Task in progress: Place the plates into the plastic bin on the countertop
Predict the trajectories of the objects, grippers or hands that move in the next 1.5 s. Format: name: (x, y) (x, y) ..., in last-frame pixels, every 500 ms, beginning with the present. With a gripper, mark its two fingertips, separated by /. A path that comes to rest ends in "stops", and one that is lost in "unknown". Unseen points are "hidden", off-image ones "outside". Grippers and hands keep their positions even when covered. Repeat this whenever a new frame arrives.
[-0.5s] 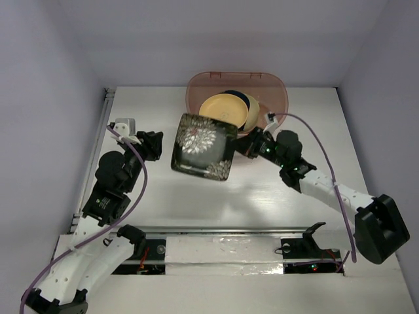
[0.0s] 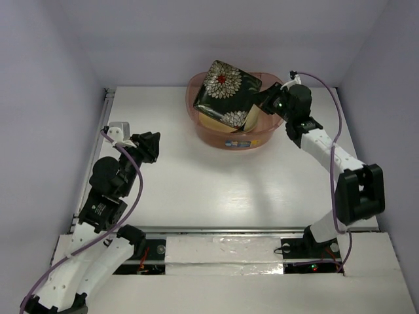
black square floral plate: (227, 96) (226, 109) (229, 108) (230, 108)
robot's right gripper: (249, 96)/(249, 96) (245, 91)/(253, 98) (260, 84)/(271, 90) (279, 128)/(279, 128)

